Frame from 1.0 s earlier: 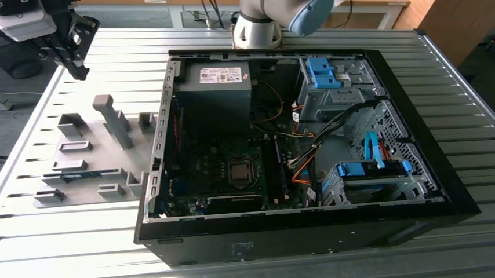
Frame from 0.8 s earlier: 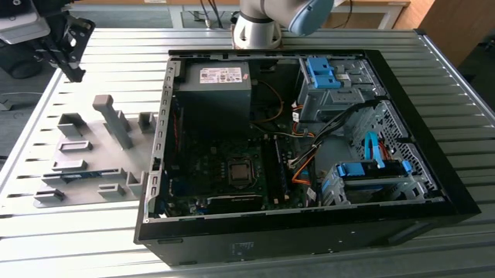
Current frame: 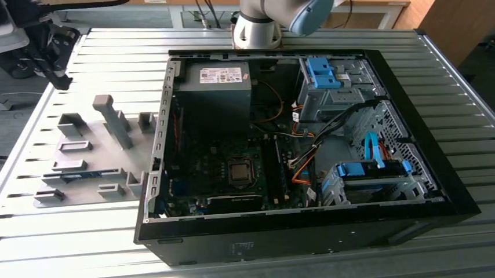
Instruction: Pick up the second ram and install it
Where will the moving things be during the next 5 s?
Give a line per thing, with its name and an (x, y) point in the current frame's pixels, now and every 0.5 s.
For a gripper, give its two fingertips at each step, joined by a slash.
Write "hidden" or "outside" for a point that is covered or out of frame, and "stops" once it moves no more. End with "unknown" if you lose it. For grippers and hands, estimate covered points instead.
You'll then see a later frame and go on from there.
gripper: (66, 88)/(66, 88) (59, 93)/(59, 93) (56, 99)/(56, 99) (53, 103)/(52, 103) (45, 109)/(45, 109) stops

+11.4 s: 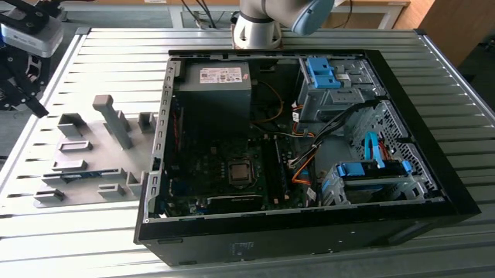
gripper: (41, 115)/(41, 115) (43, 116)/(43, 116) (43, 116)/(43, 116) (43, 117)/(43, 117) (43, 118)/(43, 118) (44, 119)/(44, 119) (44, 120)/(44, 120) (44, 120)/(43, 120) (44, 120)/(44, 120) (44, 121)/(42, 124) (43, 127)/(40, 132)

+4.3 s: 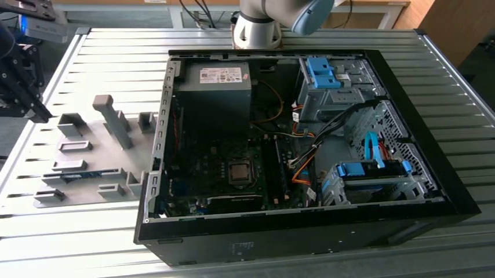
gripper: (44, 121)/(43, 122) (42, 124)/(40, 129) (44, 129)/(40, 137) (44, 131)/(39, 139) (47, 132)/(41, 144) (49, 136)/(44, 147) (52, 139)/(47, 150) stops

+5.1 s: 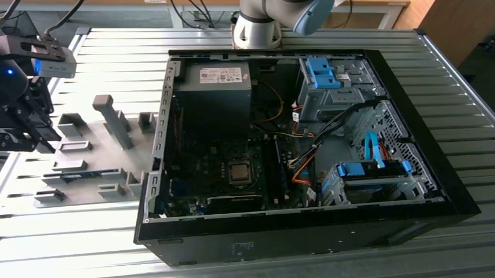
gripper: (53, 142)/(48, 153) (54, 143)/(49, 154) (55, 144)/(50, 155) (56, 145)/(51, 156) (57, 146)/(52, 157) (58, 146)/(53, 158) (60, 146)/(53, 161) (61, 147)/(54, 162) (62, 148)/(56, 163) (64, 150)/(58, 165) (65, 153)/(60, 168)

